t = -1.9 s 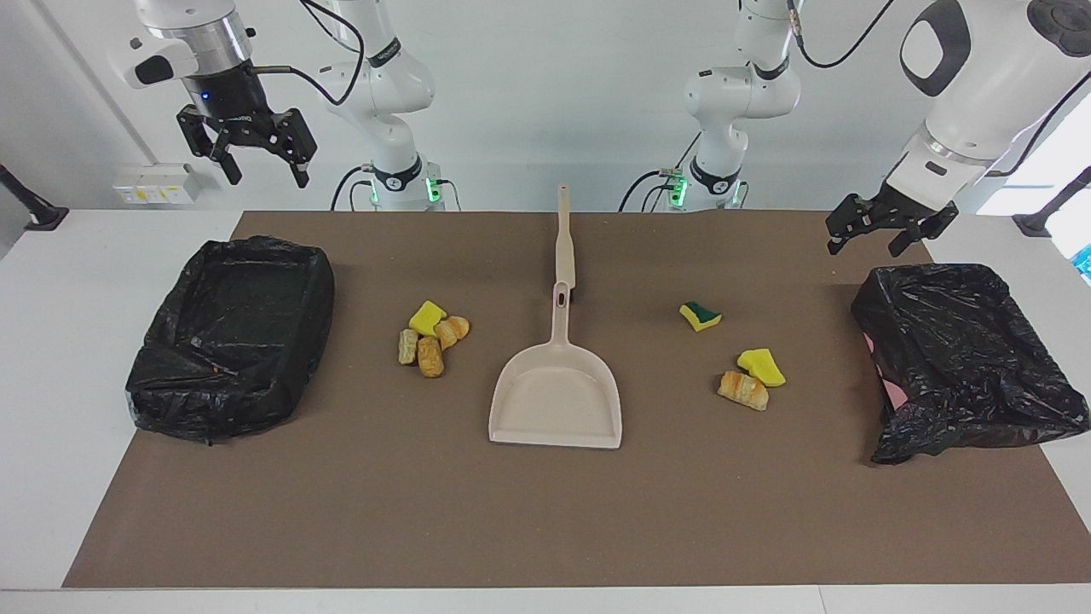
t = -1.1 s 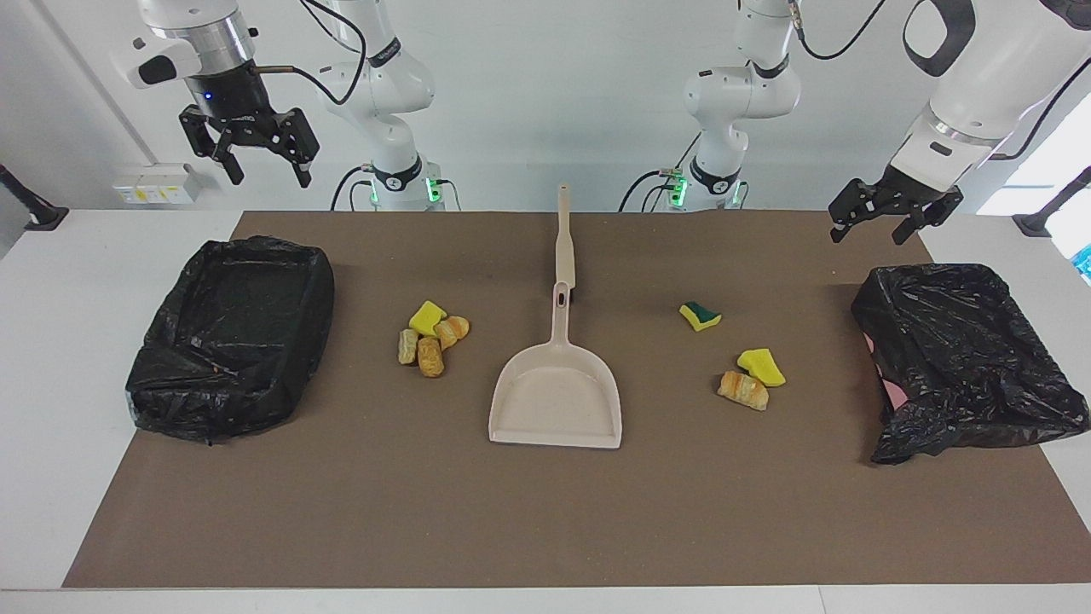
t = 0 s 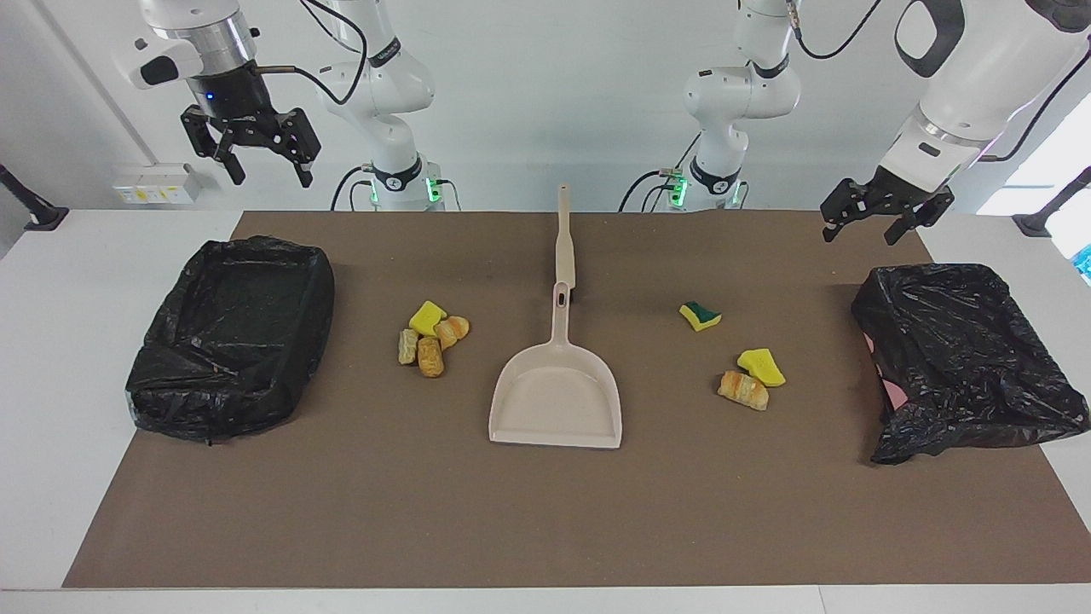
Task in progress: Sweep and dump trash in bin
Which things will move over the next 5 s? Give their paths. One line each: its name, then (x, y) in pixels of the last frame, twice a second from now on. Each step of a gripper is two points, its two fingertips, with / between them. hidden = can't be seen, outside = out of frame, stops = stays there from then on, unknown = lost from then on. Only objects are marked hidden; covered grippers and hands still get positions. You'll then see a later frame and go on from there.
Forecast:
beige hand brush: (564, 249) (564, 249) (564, 249) (564, 249) (564, 249) (564, 249) (581, 257) (632, 279) (712, 312) (782, 329) (803, 353)
robot's left gripper: (795, 246)/(851, 251) (716, 241)/(771, 249) (628, 234)/(677, 242) (566, 227)/(608, 234) (546, 223)/(585, 230) (550, 223)/(575, 227) (573, 228)/(583, 229) (616, 245)/(627, 244) (697, 279)/(709, 276) (769, 295)/(781, 293) (789, 316)/(803, 315)
robot's right gripper: (242, 181)/(305, 184) (242, 181)/(305, 184) (242, 181)/(305, 184) (242, 181)/(305, 184) (242, 181)/(305, 184) (242, 181)/(305, 184) (242, 181)/(305, 184) (242, 181)/(305, 184) (247, 178)/(310, 180) (310, 205)/(370, 203) (483, 278)/(535, 278)

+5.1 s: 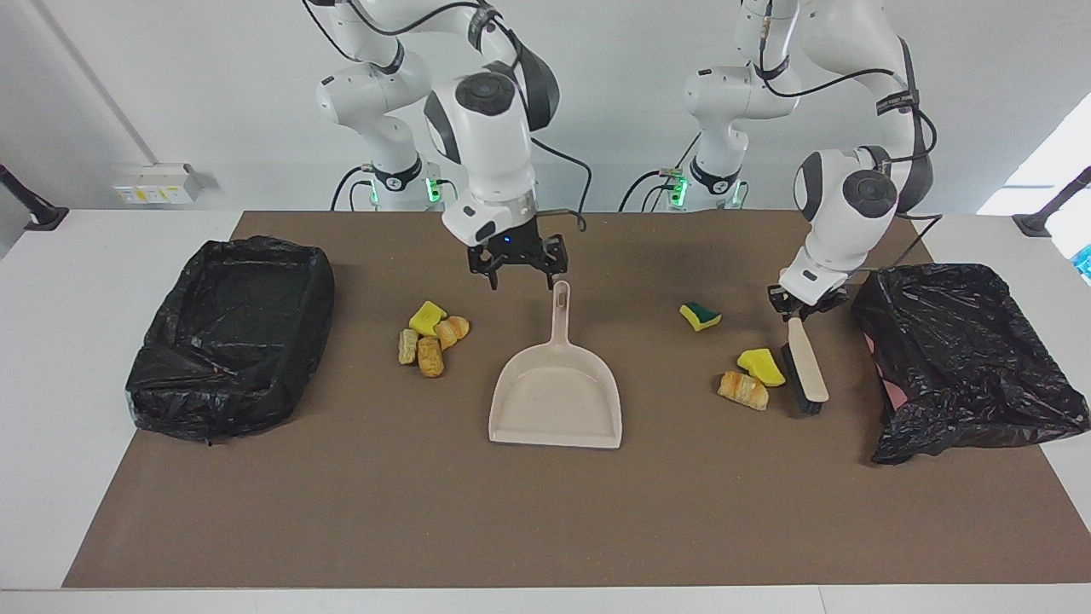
beige dustpan: (556, 385) (556, 385) (556, 385) (556, 385) (549, 389) (543, 355) (537, 320) (543, 318) stops
beige hand brush: (805, 356) (769, 360) (716, 350) (680, 330) (678, 319) (712, 308) (747, 296) (738, 292) (692, 292) (634, 292) (583, 294)
green and yellow sponge piece: (701, 316) (701, 316) (701, 316) (701, 316) (701, 316) (701, 316) (701, 316) (696, 315) (669, 311) (616, 302) (558, 308)
yellow sponge piece: (762, 365) (745, 358) (695, 340) (666, 318) (658, 309) (658, 309) (658, 309) (656, 308) (641, 308) (598, 314) (545, 332)
striped croissant piece: (743, 391) (725, 386) (668, 372) (632, 354) (618, 332) (617, 331) (617, 331) (617, 331) (617, 332) (611, 337) (579, 350)
robot's left gripper: (787, 320)/(800, 320) (769, 329)/(782, 333) (736, 324)/(746, 331) (705, 303)/(713, 312) (707, 301)/(714, 310) (756, 277)/(767, 285) (745, 257)/(758, 258) (717, 260)/(728, 258) (665, 267)/(676, 264) (609, 263)/(620, 262) (563, 261)/(574, 261)
robot's right gripper: (497, 287)/(549, 287) (549, 307)/(595, 309) (539, 315)/(584, 318) (552, 320)/(568, 321) (503, 324)/(518, 317) (443, 313)/(453, 300) (466, 305)/(469, 292) (477, 312)/(479, 299) stops

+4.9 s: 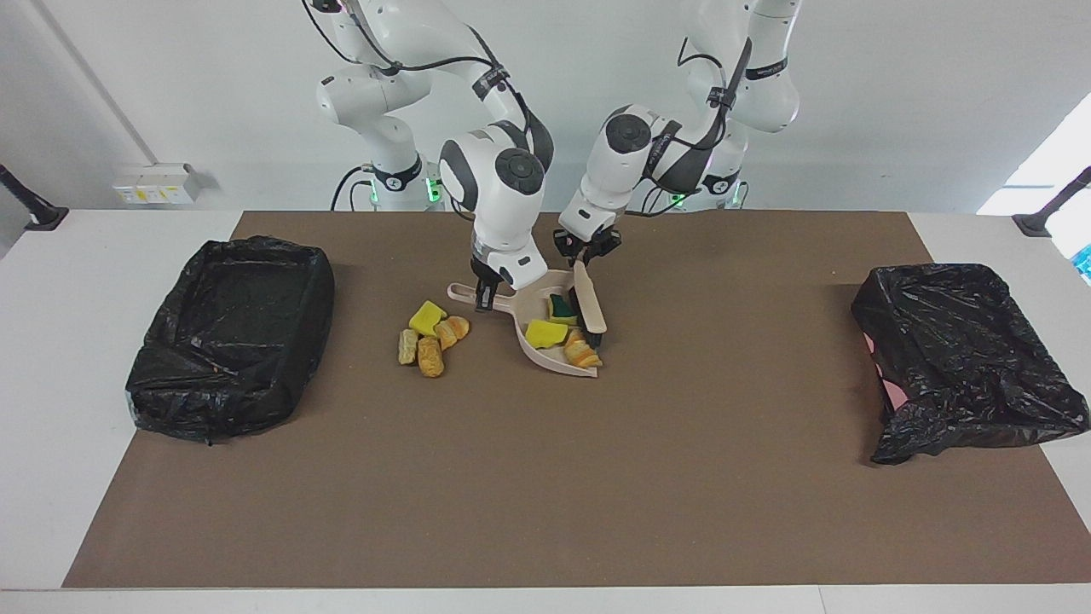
beige dustpan: (549, 319) (549, 319) (542, 325) (447, 307) (334, 284) (240, 269) (204, 262) stops
beige hand brush: (586, 295) (568, 288) (633, 310) (623, 297) (598, 277) (595, 271) stops
green and yellow sponge piece: (561, 309) (546, 304) (563, 317) (476, 299) (369, 274) (275, 261) (240, 254) (236, 254) (244, 259) (269, 267) (283, 271)
yellow sponge piece: (545, 333) (540, 328) (532, 333) (432, 313) (313, 286) (218, 270) (194, 268) (196, 272) (210, 279) (232, 284) (240, 282)
striped croissant piece: (581, 350) (568, 350) (559, 354) (457, 335) (335, 312) (241, 296) (218, 293) (221, 295) (248, 301) (280, 306) (280, 307)
robot's left gripper: (570, 265)/(581, 265) (556, 257)/(568, 258) (616, 281)/(627, 279) (622, 279)/(634, 277) (578, 246)/(589, 244) (578, 241)/(589, 239) (576, 249)/(611, 242) (615, 287)/(656, 276) (694, 309)/(742, 307) (745, 297)/(797, 299) (813, 277)/(868, 281)
robot's right gripper: (480, 311)/(482, 298) (480, 311)/(482, 298) (475, 312)/(477, 300) (398, 294)/(406, 281) (256, 247)/(268, 234) (132, 224)/(146, 212) (101, 223)/(112, 210) (101, 234)/(108, 219) (83, 231)/(88, 216) (125, 237)/(128, 222) (114, 225)/(116, 209)

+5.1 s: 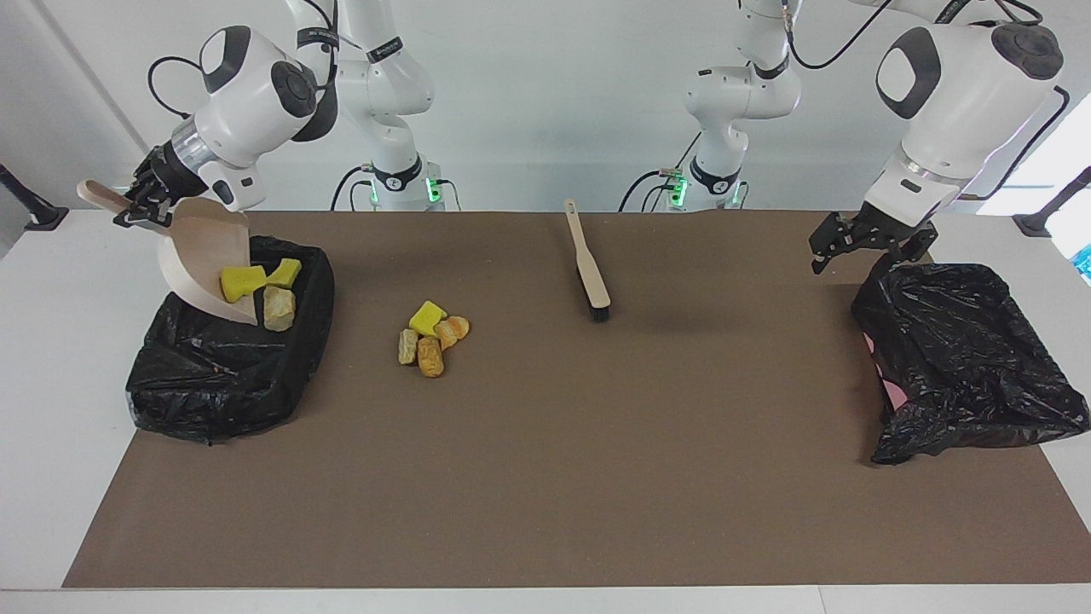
beige dustpan: (199, 256) (211, 256) (175, 224) (182, 217) (284, 230) (381, 292) (481, 355) (561, 405) (596, 433) stops
robot's left gripper: (819, 270)/(876, 274) (829, 247)/(887, 250) (825, 233)/(883, 237) (829, 226)/(886, 229) (830, 220)/(889, 224) (830, 220)/(889, 224) (830, 220)/(889, 224) (830, 220)/(889, 224) (830, 220)/(889, 224) (831, 223)/(890, 226) (809, 252)/(868, 256)
robot's right gripper: (120, 223)/(122, 207) (140, 220)/(142, 205) (93, 185)/(95, 169) (94, 175)/(98, 160) (193, 180)/(202, 169) (328, 226)/(345, 220) (459, 284)/(476, 282) (565, 327)/(582, 326) (583, 358)/(599, 358) (571, 344)/(611, 342) (562, 258)/(609, 254)

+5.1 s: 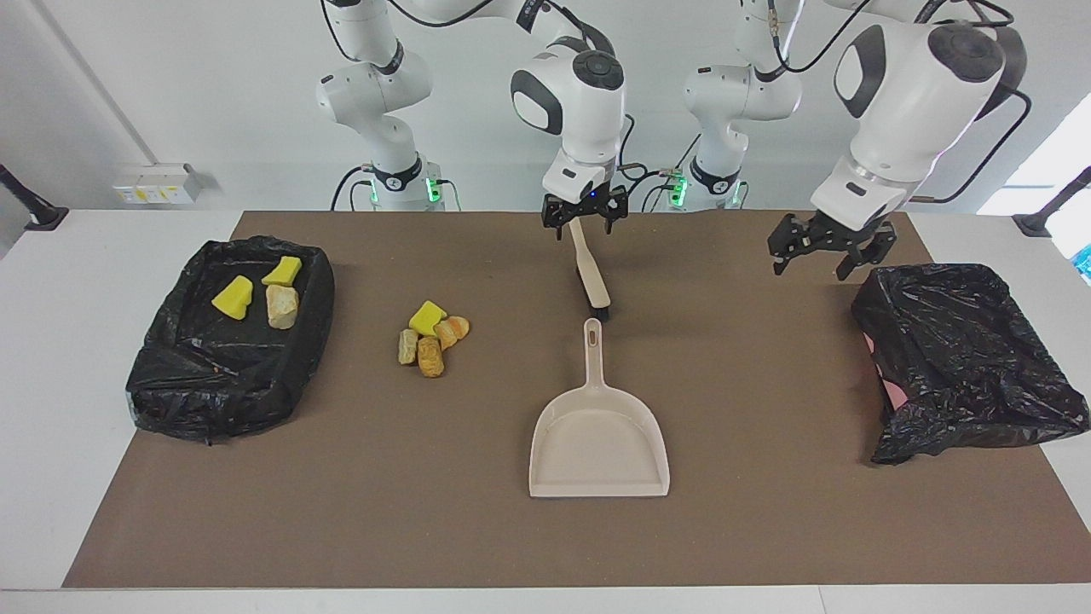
beige dustpan: (598, 437) (598, 437) (598, 437) (598, 437) (603, 437) (615, 437) (648, 424) (643, 398) (626, 380) (601, 365) (574, 347)
beige hand brush: (590, 269) (590, 269) (590, 269) (590, 269) (574, 265) (538, 258) (433, 266) (368, 292) (371, 303) (393, 304) (436, 299)
yellow sponge piece: (426, 317) (426, 317) (426, 317) (426, 317) (426, 317) (426, 317) (426, 317) (426, 317) (426, 317) (426, 317) (466, 313)
pale bread piece: (407, 346) (407, 346) (407, 346) (407, 346) (407, 346) (407, 346) (407, 346) (407, 346) (407, 346) (409, 346) (451, 337)
brown bread roll: (430, 356) (430, 356) (430, 356) (430, 356) (430, 356) (430, 356) (430, 356) (430, 356) (430, 356) (430, 356) (465, 355)
small croissant piece: (452, 331) (452, 331) (452, 331) (452, 331) (452, 331) (452, 331) (452, 331) (452, 331) (452, 331) (452, 331) (488, 323)
robot's left gripper: (783, 270)/(841, 274) (684, 319)/(739, 321) (620, 356)/(671, 355) (586, 359)/(635, 359) (581, 365)/(613, 365) (598, 367)/(614, 366) (647, 345)/(664, 347) (675, 326)/(691, 334) (692, 334)/(701, 348) (672, 337)/(678, 351) (638, 324)/(641, 337)
robot's right gripper: (561, 238)/(606, 233) (556, 227)/(595, 217) (555, 232)/(591, 222) (566, 229)/(576, 226) (562, 231)/(572, 227) (509, 211)/(521, 208) (416, 213)/(430, 211) (361, 237)/(375, 237) (367, 249)/(380, 249) (389, 251)/(402, 252) (437, 246)/(449, 246)

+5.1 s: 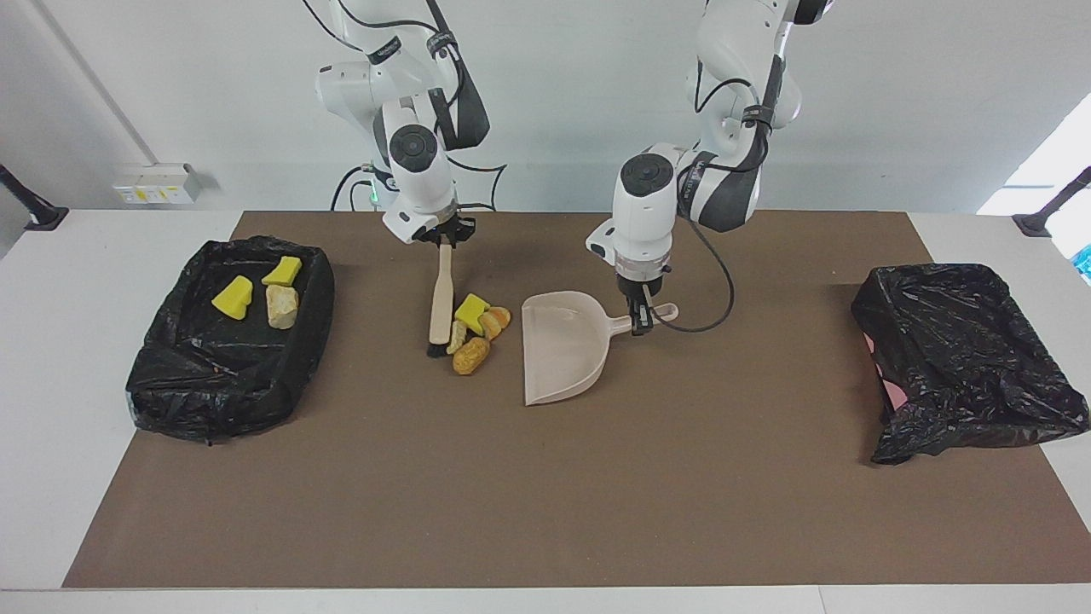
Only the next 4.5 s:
beige dustpan: (571, 345) (548, 329) (546, 327) (547, 328) (551, 330) (557, 331) (583, 345) (630, 353) (703, 349) (789, 334)
beige hand brush: (442, 298) (507, 287) (501, 283) (444, 310) (467, 320) (489, 292) (465, 255) (499, 230) (544, 255) (551, 261)
yellow sponge piece: (472, 312) (536, 304) (549, 304) (549, 304) (548, 307) (544, 316) (571, 329) (615, 336) (686, 331) (772, 317)
pale bread piece: (457, 336) (531, 334) (542, 336) (543, 337) (550, 338) (567, 338) (595, 353) (644, 362) (720, 360) (805, 346)
brown bread roll: (471, 355) (484, 353) (481, 355) (483, 355) (503, 355) (546, 360) (565, 383) (614, 395) (694, 396) (783, 377)
small croissant piece: (493, 322) (552, 307) (557, 309) (558, 309) (558, 308) (556, 307) (579, 319) (622, 323) (692, 317) (772, 302)
robot's left gripper: (634, 322)/(637, 335) (611, 313)/(612, 325) (609, 314)/(610, 326) (609, 314)/(611, 326) (613, 306)/(616, 318) (618, 307)/(622, 319) (649, 324)/(654, 337) (702, 330)/(708, 344) (779, 323)/(788, 338) (868, 313)/(878, 328)
robot's right gripper: (442, 245)/(454, 245) (505, 235)/(517, 234) (497, 227)/(509, 225) (403, 270)/(416, 268) (464, 263)/(476, 259) (465, 244)/(478, 242) (444, 194)/(457, 193) (495, 175)/(507, 175) (538, 208)/(549, 207) (542, 212)/(553, 212)

